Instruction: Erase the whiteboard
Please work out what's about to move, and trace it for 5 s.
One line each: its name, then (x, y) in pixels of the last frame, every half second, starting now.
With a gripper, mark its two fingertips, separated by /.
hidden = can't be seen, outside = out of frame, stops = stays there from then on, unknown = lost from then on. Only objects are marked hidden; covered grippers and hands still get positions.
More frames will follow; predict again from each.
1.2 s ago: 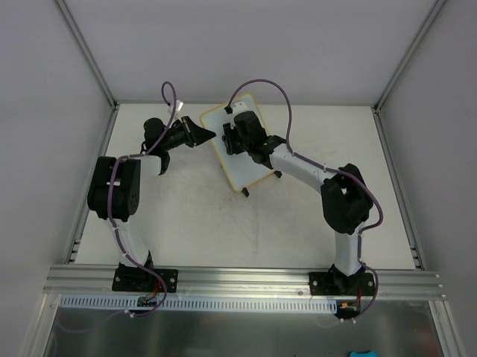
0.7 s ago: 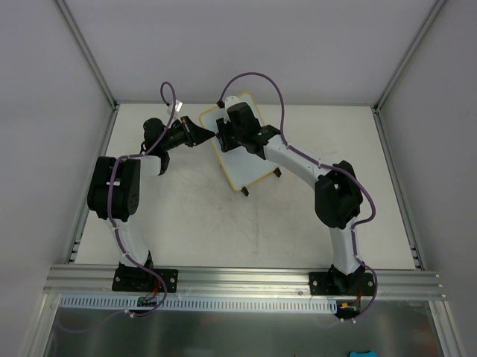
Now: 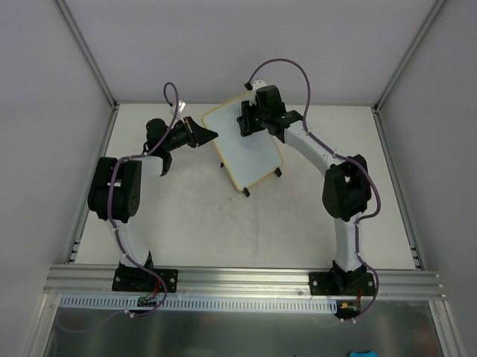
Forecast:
black eraser: (241, 123) (259, 115) (257, 115) (233, 134) (226, 152) (233, 173) (256, 195) (281, 217) (291, 231) stops
robot's right gripper: (242, 124)/(247, 123) (259, 117)/(265, 116) (257, 118)/(262, 116) (230, 137)/(236, 134) (224, 152)/(230, 150) (230, 172)/(235, 171) (247, 188)/(253, 186) (284, 223)/(290, 222) (287, 232)/(300, 229) (285, 231)/(302, 227) (285, 229)/(302, 226)

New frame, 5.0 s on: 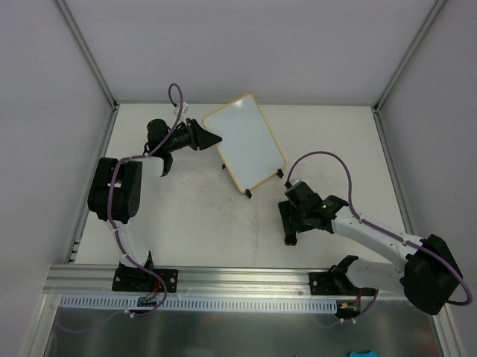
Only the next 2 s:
robot's left gripper: (219, 136)/(222, 138) (215, 141)/(223, 143) (203, 154)/(214, 156) (189, 175)/(202, 178) (188, 198)/(201, 202)
robot's right gripper: (285, 229)/(302, 226) (285, 228)/(302, 224) (285, 227)/(303, 223) (283, 219)/(303, 213) (289, 214)/(312, 207)

